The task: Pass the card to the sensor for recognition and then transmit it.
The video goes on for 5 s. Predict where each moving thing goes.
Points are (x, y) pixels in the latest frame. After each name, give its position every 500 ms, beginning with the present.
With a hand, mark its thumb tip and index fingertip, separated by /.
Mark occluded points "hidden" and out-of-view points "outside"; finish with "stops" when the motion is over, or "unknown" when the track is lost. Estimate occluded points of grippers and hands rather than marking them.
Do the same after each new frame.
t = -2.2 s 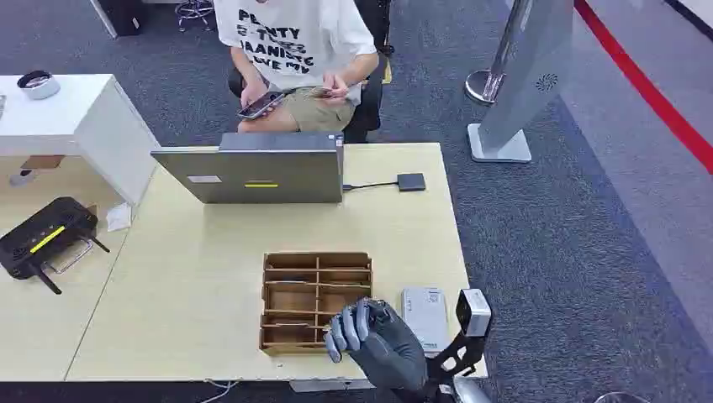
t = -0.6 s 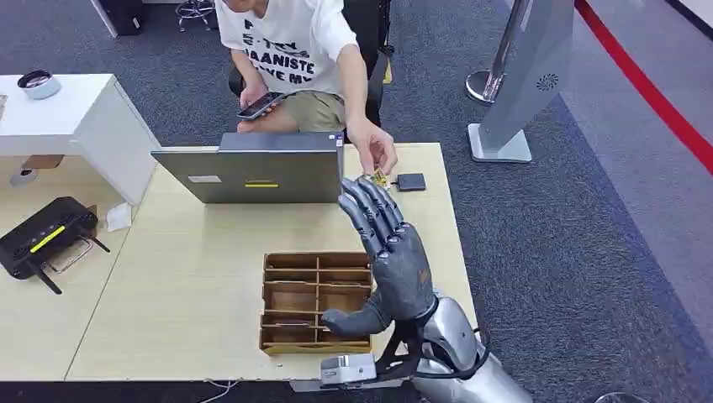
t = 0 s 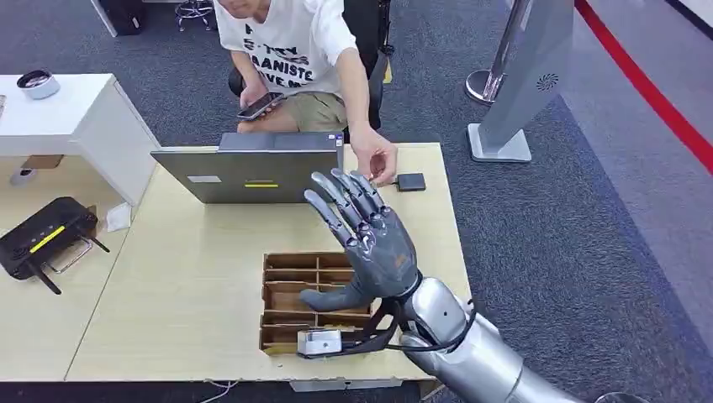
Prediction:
gold patterned card: (368, 185) (350, 207) (346, 194) (344, 182) (347, 177) (351, 179) (357, 187) (383, 221) (409, 256) (433, 281) (436, 293)
robot hand: (302, 294)/(305, 193) (311, 224)/(312, 147) (329, 210)/(319, 141) (344, 196)/(328, 141) (346, 186)/(338, 165) (347, 185)/(341, 172) (354, 193)/(350, 180) (388, 221)/(389, 210) (421, 249)/(428, 241) (447, 274)/(453, 265) (448, 293)/(449, 278)
human hand on the left: (262, 97)/(271, 110) (263, 97)/(272, 109) (264, 97)/(272, 109) (264, 97)/(273, 109) (264, 97)/(273, 109) (264, 97)/(273, 110) (266, 96)/(274, 112) (266, 96)/(276, 111) (266, 97)/(278, 111) (268, 96)/(279, 114) (269, 99)/(285, 109)
human hand on the right: (367, 176)/(377, 181) (354, 193)/(364, 197) (350, 179)/(361, 184) (346, 166)/(360, 170) (350, 157)/(368, 158) (359, 148)/(375, 152) (340, 104)/(348, 110) (328, 94)/(334, 101) (317, 85)/(321, 92) stops

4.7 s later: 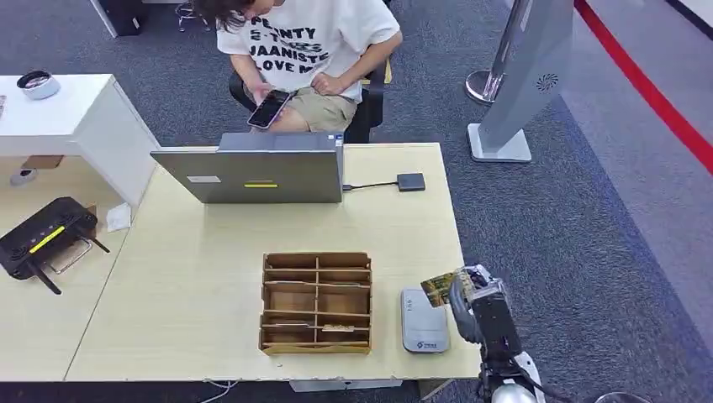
gold patterned card: (442, 288) (431, 296) stops
robot hand: (456, 283)/(460, 273) (442, 301)/(441, 282) (442, 304)/(443, 284) (442, 307)/(445, 287) (442, 311)/(447, 289) (442, 309)/(445, 286) stops
human hand on the left: (270, 95)/(280, 116) (269, 101)/(289, 105) (269, 102)/(288, 107) (269, 102)/(287, 108) (270, 102)/(286, 110) (262, 100)/(282, 106) (258, 99)/(280, 105) (258, 99)/(280, 106) (258, 100)/(279, 108) stops

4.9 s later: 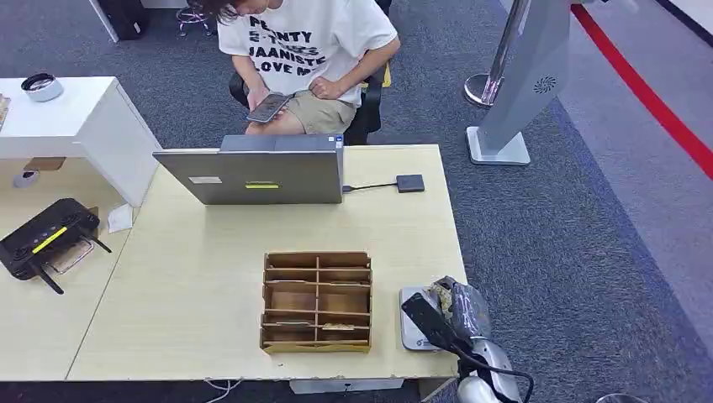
gold patterned card: (435, 301) (433, 300) (432, 299) (432, 299) (432, 298) (432, 298) (432, 298) (435, 296) (440, 293) (444, 290) (449, 275)
robot hand: (440, 307)/(443, 283) (439, 307)/(442, 282) (439, 306)/(441, 282) (439, 306)/(441, 281) (439, 306)/(441, 281) (439, 306)/(441, 281) (439, 306)/(441, 281) (443, 303)/(446, 280) (448, 300)/(451, 279) (452, 297)/(457, 277) (460, 280)/(466, 263)
human hand on the right: (311, 85)/(315, 93) (309, 85)/(313, 93) (307, 85)/(312, 93) (307, 85)/(312, 93) (310, 85)/(314, 94) (309, 85)/(313, 94) (308, 86)/(312, 95) (308, 86)/(312, 95) (308, 87)/(313, 96) (309, 88)/(313, 97) (329, 98)/(338, 111)

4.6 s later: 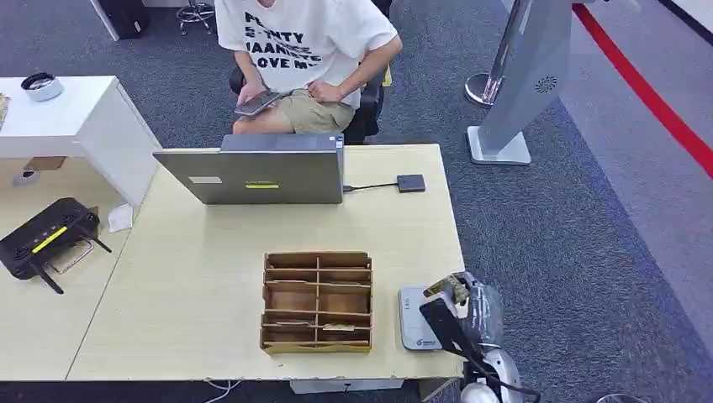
gold patterned card: (444, 289) (450, 271) (456, 252) (462, 234) hidden hidden (340, 168) (383, 145) (385, 158) (387, 171) (388, 175)
robot hand: (453, 296)/(458, 277) (462, 276)/(468, 260) (471, 257)/(477, 242) (479, 237)/(487, 225) (406, 208)/(405, 193) (333, 178)/(323, 161) (340, 181)/(330, 159) (312, 208)/(317, 137) (320, 240)/(347, 160) (328, 272)/(376, 184) (333, 290)/(368, 218)
human hand on the left: (255, 96)/(273, 106) (256, 97)/(274, 107) (257, 98)/(276, 108) (258, 99)/(277, 109) (258, 98)/(275, 109) (257, 97)/(273, 108) (257, 97)/(275, 107) (257, 96)/(273, 109) (259, 95)/(273, 108) (261, 95)/(273, 107) (269, 92)/(272, 105)
human hand on the right: (309, 88)/(313, 97) (334, 101)/(344, 114) (359, 114)/(375, 132) (384, 127)/(407, 149) (356, 144)/(374, 160) (329, 161)/(341, 170) (340, 156)/(358, 161) (378, 147)/(389, 148) (381, 156)/(392, 157) (385, 165)/(396, 165) (385, 167)/(397, 168)

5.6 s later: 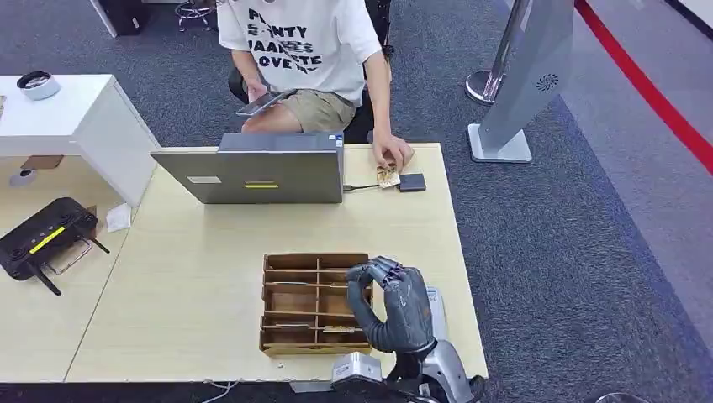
robot hand: (353, 285)/(350, 274) (349, 292)/(348, 261) (345, 298)/(347, 248) (349, 295)/(349, 259) (352, 294)/(352, 275) (351, 298)/(352, 283) (345, 299)/(345, 279) (340, 296)/(335, 269) (339, 291)/(335, 266) (339, 286)/(337, 266) (341, 298)/(341, 269)

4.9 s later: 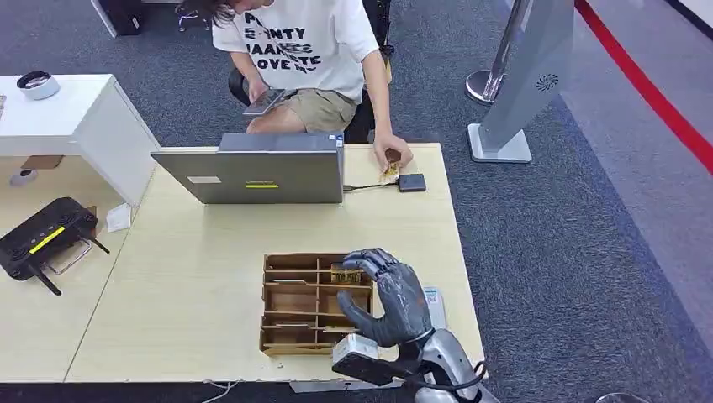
gold patterned card: (390, 174) (392, 170) (388, 169) (375, 164) (369, 162) (373, 158) (374, 146) (370, 139) (370, 148) (373, 159) (378, 160)
gold patterned card: (339, 330) (339, 330) (339, 330) (339, 330) (339, 330) (339, 330) (339, 330) (343, 327) (341, 324) (358, 308) (383, 278)
black smartphone: (264, 102) (268, 104) (267, 104) (259, 102) (252, 99) (248, 97) (260, 104) (275, 108) stops
robot hand: (341, 294)/(341, 265) (340, 313)/(339, 286) (336, 333)/(334, 307) (332, 349)/(327, 325) (328, 352)/(321, 327) (322, 345)/(314, 313) (323, 341)/(316, 313) (336, 332)/(333, 322) (339, 330)/(342, 314) (349, 310)/(348, 299) (383, 281)/(385, 271)
human hand on the left: (261, 96)/(275, 106) (262, 98)/(277, 108) (262, 98)/(276, 108) (257, 95)/(271, 106) (250, 91)/(265, 102) (244, 89)/(261, 101) (256, 97)/(272, 107) (272, 98)/(282, 111) (265, 100)/(277, 112) stops
human hand on the right: (384, 169)/(401, 166) (388, 168)/(402, 164) (387, 164)/(399, 164) (379, 162)/(390, 165) (372, 158)/(384, 164) (358, 139)/(370, 156) (369, 141)/(378, 146) (367, 132)/(374, 139) (368, 138)/(375, 148) (360, 151)/(369, 161) (360, 153)/(371, 163)

